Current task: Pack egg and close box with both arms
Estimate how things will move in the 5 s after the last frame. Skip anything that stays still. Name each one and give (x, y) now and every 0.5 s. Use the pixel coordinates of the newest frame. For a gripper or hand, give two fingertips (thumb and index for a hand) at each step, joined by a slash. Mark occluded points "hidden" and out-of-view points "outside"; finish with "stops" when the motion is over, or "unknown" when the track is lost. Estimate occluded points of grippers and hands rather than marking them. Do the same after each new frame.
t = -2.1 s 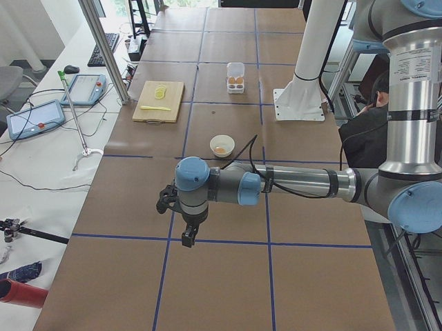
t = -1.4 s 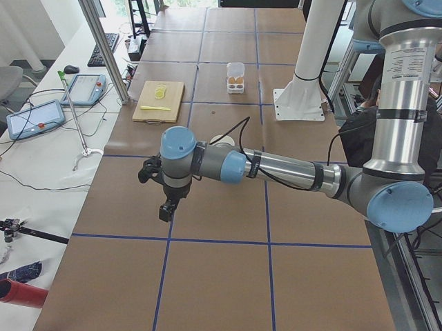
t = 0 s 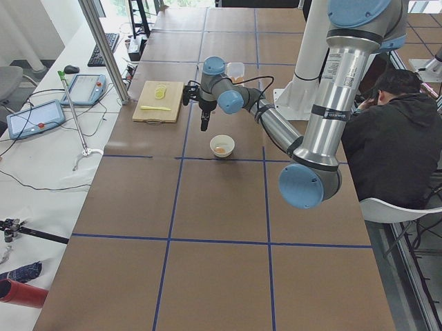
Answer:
robot's left gripper: (204, 131)/(206, 116) (217, 140)/(217, 127) (218, 147)/(217, 135) (220, 151)/(219, 139) (222, 152)/(221, 142) stops

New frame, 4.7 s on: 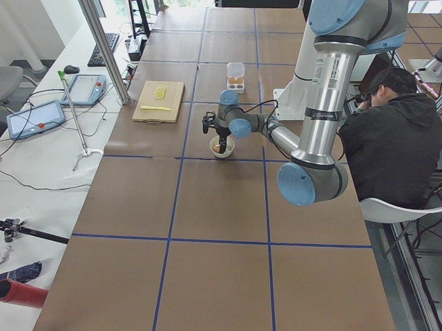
brown egg: (218, 148) (217, 147) (217, 147) (217, 147) (216, 145) (215, 134) (214, 117) (218, 99) (224, 81) (229, 79) (233, 80)
person's hand: (371, 103)/(369, 99) (374, 103)/(374, 98) (377, 102)/(378, 98) (380, 102)/(383, 98) (380, 103)/(380, 98) (379, 103)/(379, 99) (380, 103)/(379, 99) (376, 103)/(376, 98) (371, 103)/(371, 97) (371, 103)/(371, 97) (373, 103)/(374, 98)
robot's left gripper: (221, 153)/(221, 143) (221, 153)/(221, 143) (221, 153)/(221, 145) (221, 153)/(221, 146) (220, 151)/(220, 144) (222, 147)/(222, 140) (221, 130)/(221, 123) (213, 95)/(214, 87) (224, 85)/(227, 78) (232, 83)/(234, 76) (235, 85)/(237, 78)

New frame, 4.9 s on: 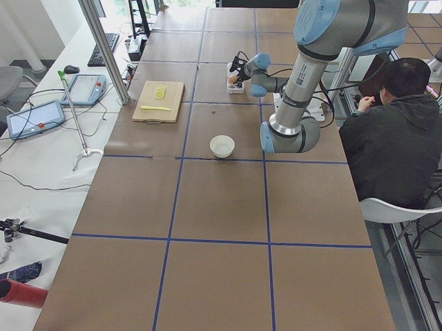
person's hand: (372, 103)/(374, 98) (377, 103)/(379, 97) (382, 103)/(385, 97) (387, 102)/(391, 97) (386, 102)/(389, 96) (386, 102)/(389, 96) (387, 102)/(389, 96) (387, 101)/(390, 96) (387, 101)/(390, 95) (388, 101)/(391, 95) outside
robot's left gripper: (235, 85)/(237, 78) (235, 85)/(238, 76) (232, 84)/(237, 70) (224, 84)/(228, 71) (216, 88)/(222, 76) (200, 93)/(206, 80) (179, 110)/(187, 98) (162, 118)/(174, 108) (158, 127)/(172, 117) (157, 135)/(171, 125) (151, 157)/(166, 146)
robot's right gripper: (218, 9)/(218, 6) (218, 9)/(218, 6) (218, 9)/(217, 6) (214, 7)/(215, 4) (212, 19)/(213, 17) (220, 42)/(221, 40) (230, 56)/(230, 56) (236, 66)/(236, 66) (236, 75)/(236, 75) (236, 79)/(236, 79) (225, 68)/(226, 67)

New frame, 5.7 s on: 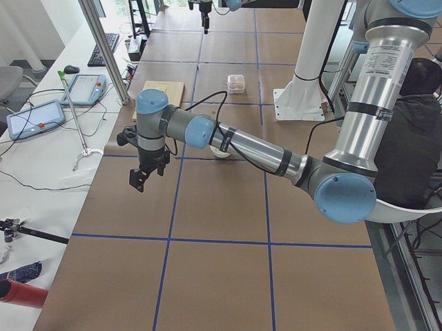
robot's left gripper: (141, 190)/(160, 176) (152, 209)/(170, 191) (159, 221)/(176, 203) (174, 245)/(188, 223) (181, 247)/(189, 223) (183, 236)/(187, 212) (181, 235)/(186, 211) (181, 235)/(186, 211) (180, 235)/(185, 210) (177, 232)/(182, 208) (175, 231)/(179, 207)
robot's right gripper: (207, 35)/(205, 29) (213, 13)/(210, 8) (218, 10)/(217, 4) (221, 7)/(220, 1) (224, 5)/outside stops

